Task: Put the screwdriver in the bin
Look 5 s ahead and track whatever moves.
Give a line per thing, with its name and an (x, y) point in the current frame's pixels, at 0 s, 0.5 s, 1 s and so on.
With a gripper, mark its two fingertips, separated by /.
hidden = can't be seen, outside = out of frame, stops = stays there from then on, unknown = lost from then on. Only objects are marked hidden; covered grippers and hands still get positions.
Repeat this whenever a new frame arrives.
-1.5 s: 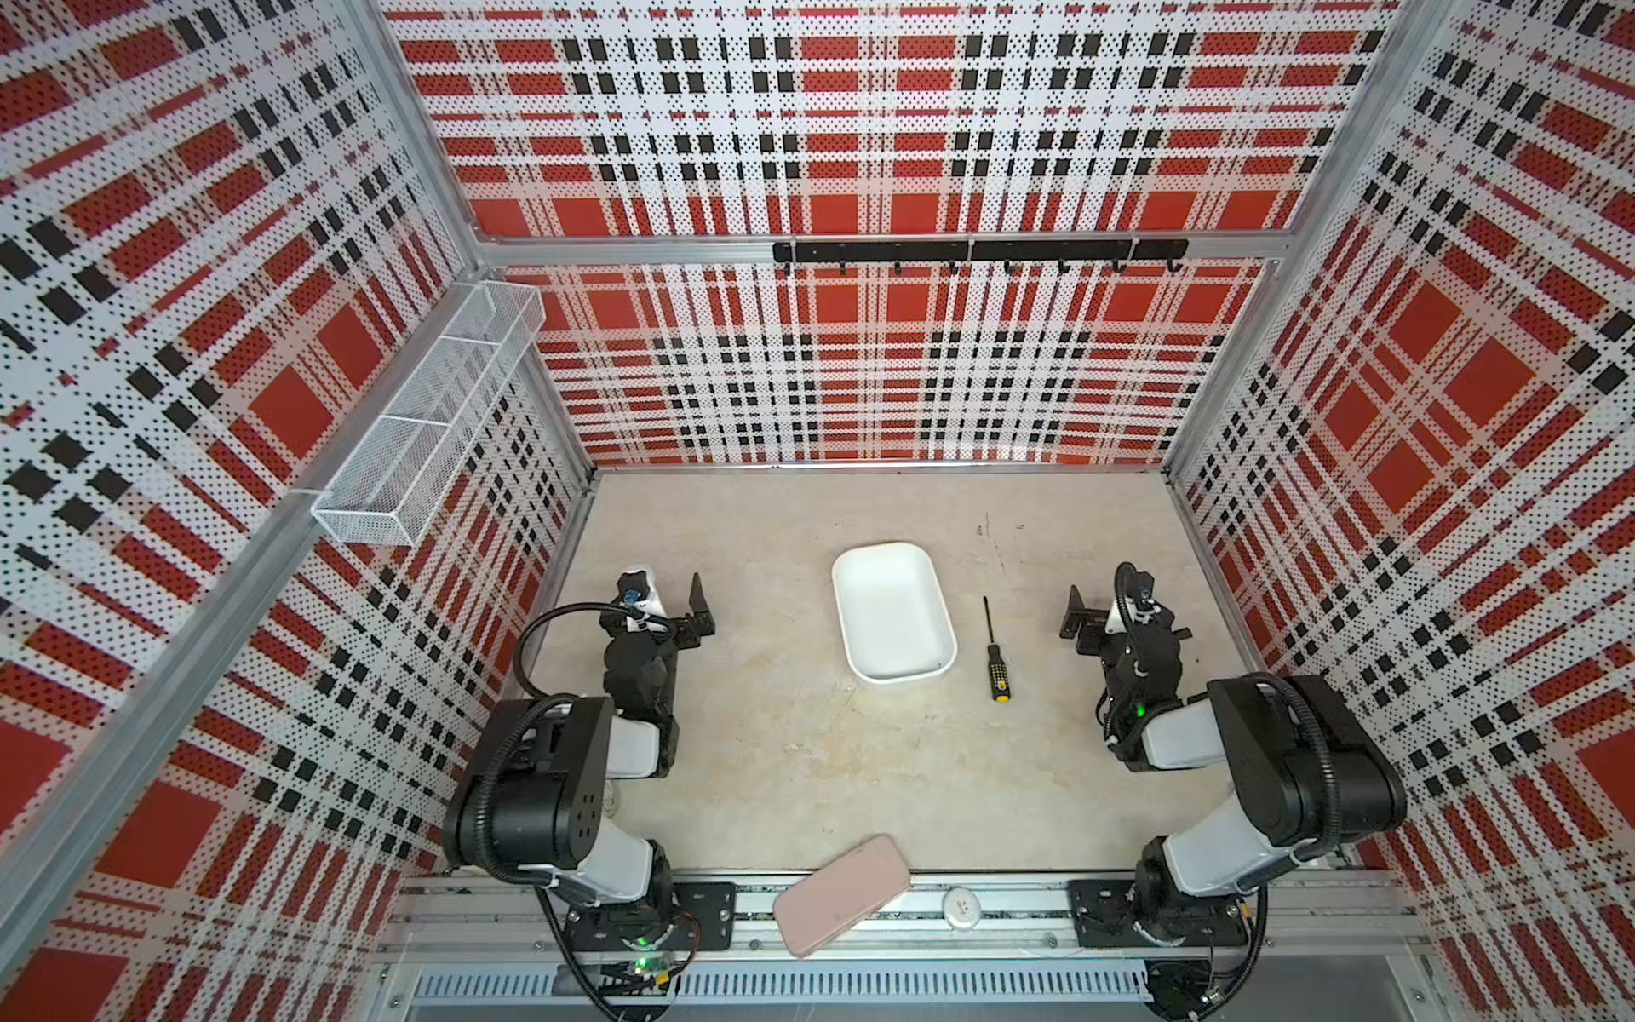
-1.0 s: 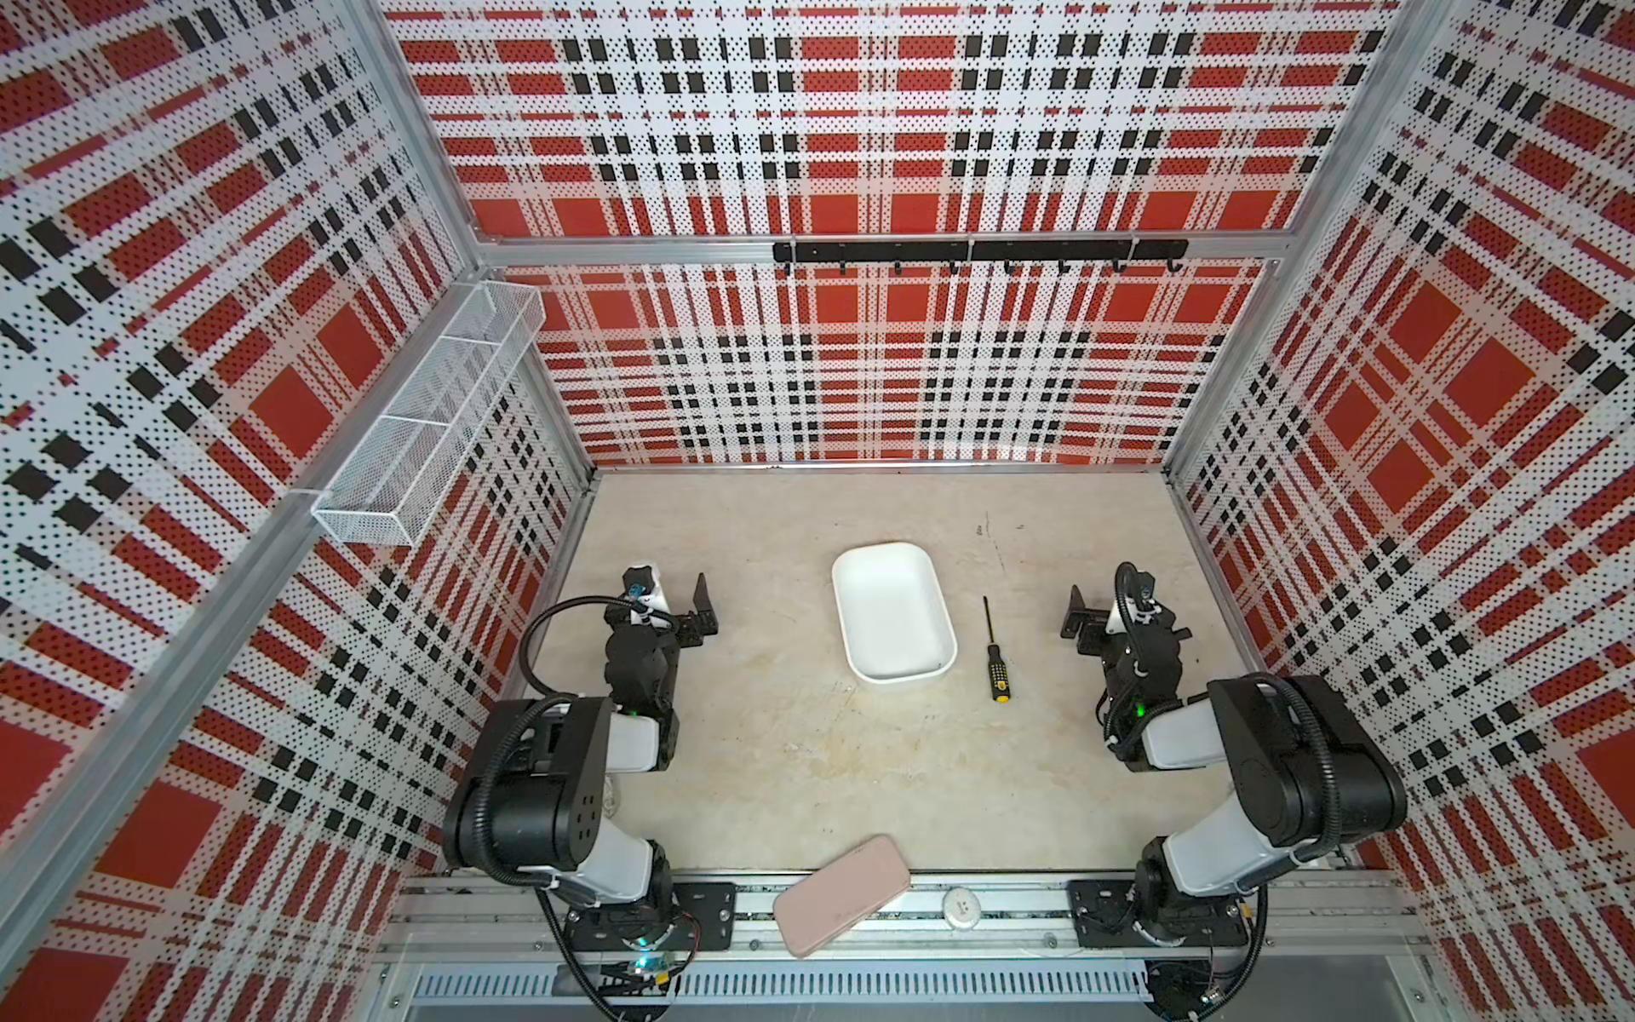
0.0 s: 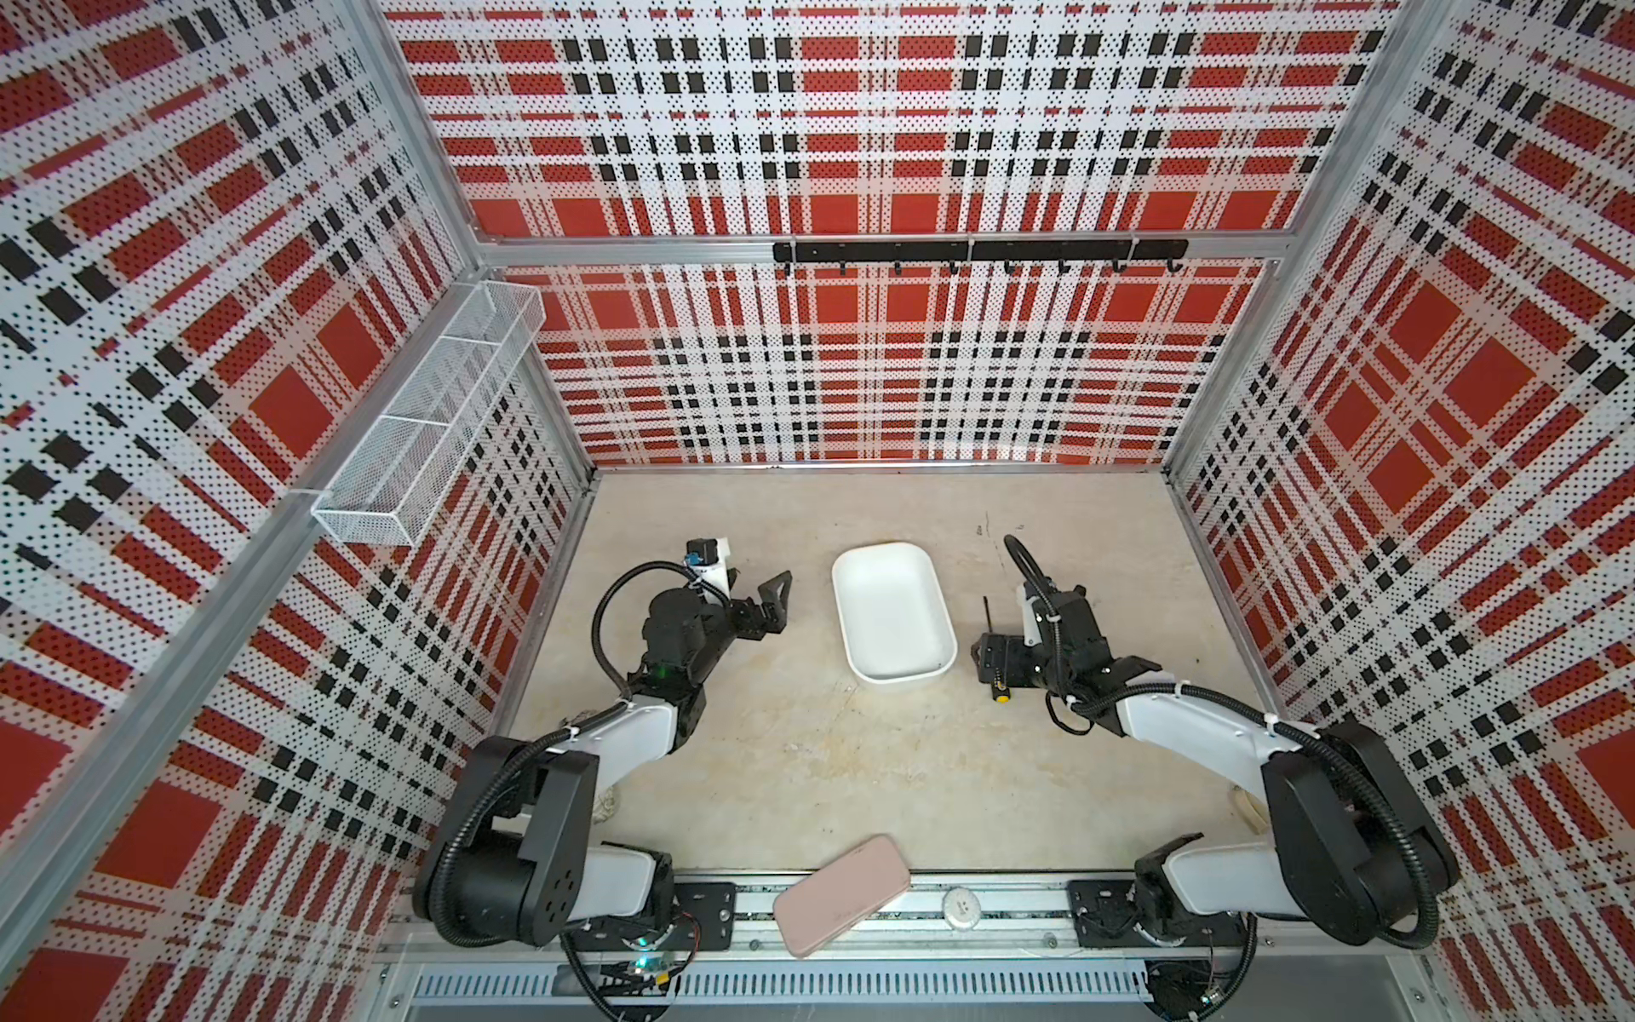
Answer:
black and yellow screwdriver: (994, 652) (994, 652) (994, 652) (994, 649) (960, 583) (901, 593) (897, 623) stops
left gripper: (789, 572)/(754, 565) (801, 594)/(773, 593) (802, 600)/(774, 600) (802, 598)/(774, 600) (801, 592)/(773, 594) (799, 590)/(771, 592) (797, 588)/(769, 590) (797, 588)/(769, 590) (795, 590)/(764, 593) (754, 562)/(707, 562) (703, 577)/(644, 577)
right gripper: (976, 652)/(1009, 649) (981, 673)/(1009, 671) (986, 677)/(1007, 674) (989, 672)/(1007, 670) (954, 607)/(974, 605) (897, 616)/(917, 614) (889, 649)/(910, 646) (887, 651)/(912, 649) (886, 635)/(917, 632) (1029, 593)/(1074, 591) (1110, 619)/(1167, 619)

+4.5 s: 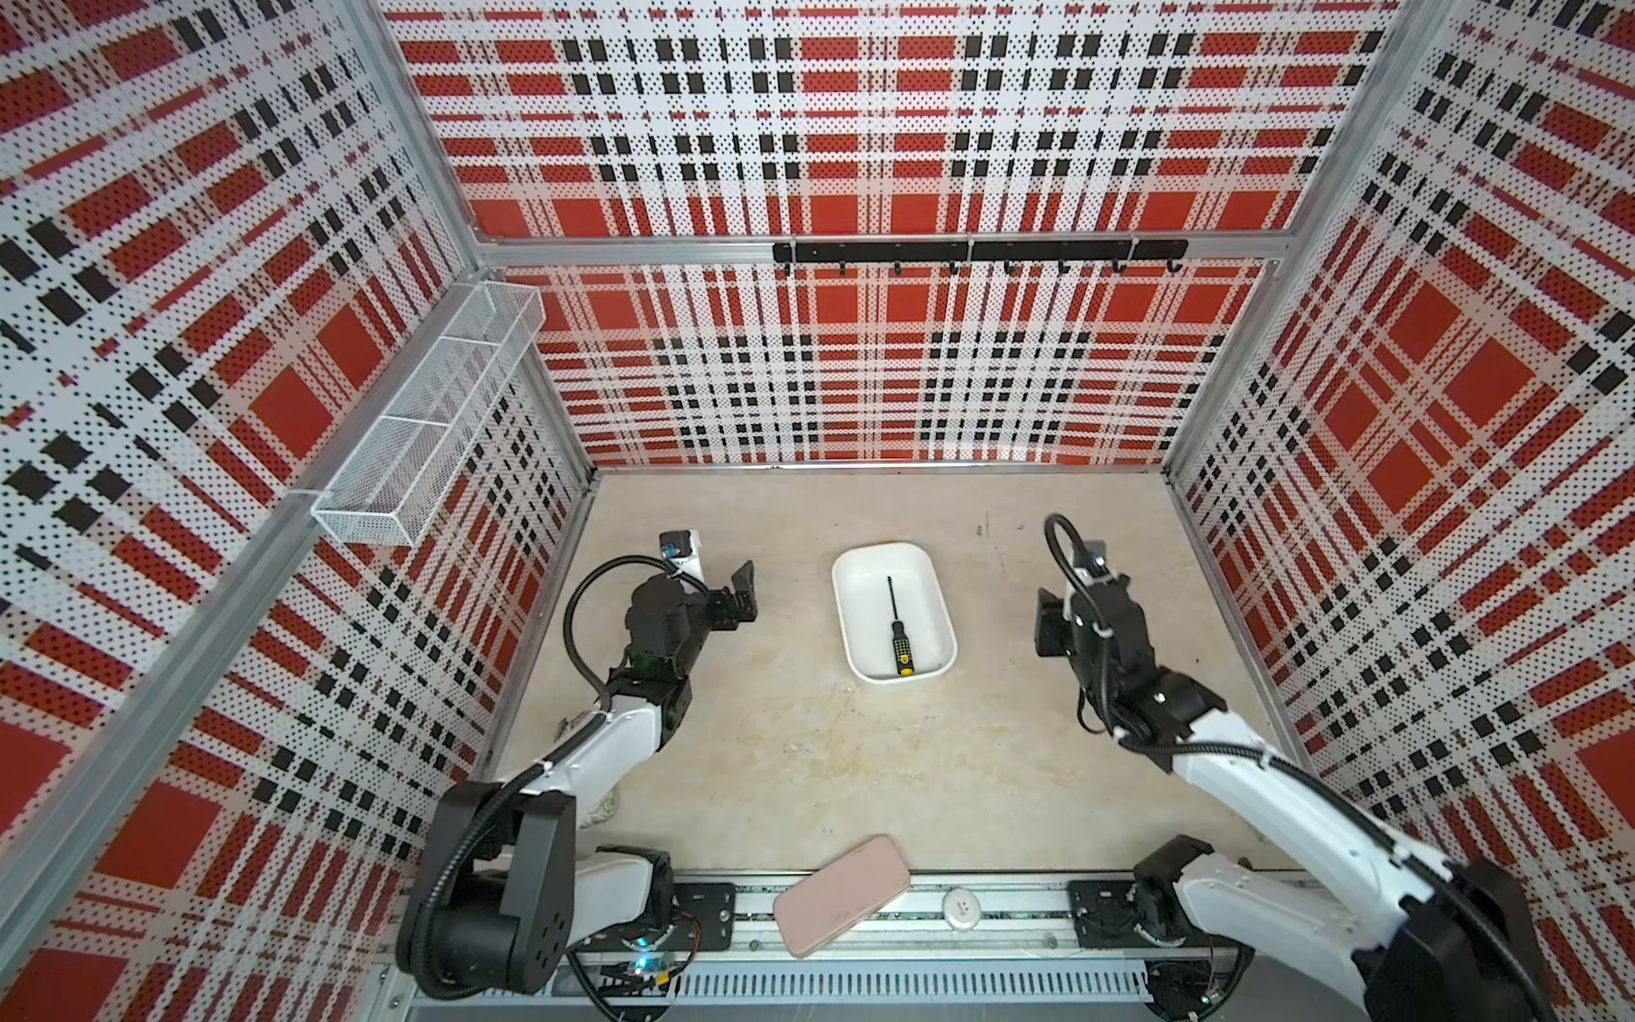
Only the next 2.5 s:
left gripper: (751, 560)/(703, 560) (702, 577)/(643, 577) stops
right gripper: (1040, 590)/(1086, 588) (1109, 619)/(1166, 619) (1091, 613)/(1150, 613) (1091, 580)/(1147, 580) (1076, 585)/(1134, 583) (1076, 585)/(1134, 583)

